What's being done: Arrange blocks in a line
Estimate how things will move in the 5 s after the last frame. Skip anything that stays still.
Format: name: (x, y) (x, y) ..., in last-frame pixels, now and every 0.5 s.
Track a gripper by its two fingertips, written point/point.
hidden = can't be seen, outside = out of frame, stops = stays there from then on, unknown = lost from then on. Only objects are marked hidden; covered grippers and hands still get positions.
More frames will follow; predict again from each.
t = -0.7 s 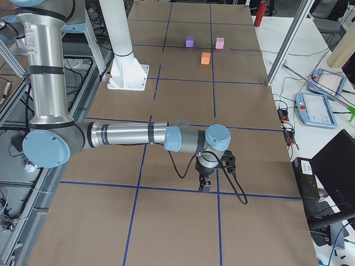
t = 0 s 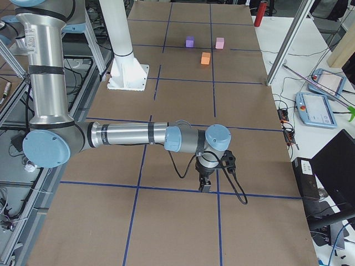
orange block: (206, 58) (206, 58) (206, 58) (206, 58) (206, 58) (206, 58) (206, 58) (206, 57) (209, 53) (210, 44) (210, 39)
right gripper: outside (217, 13)/(222, 9) (217, 22)/(221, 18) (213, 37)/(215, 32) (205, 52)/(206, 47) (203, 56)/(205, 52) (204, 58)/(205, 54) (205, 59)/(207, 55) (208, 55)/(209, 50) (209, 46)/(210, 41) (209, 41)/(211, 37)

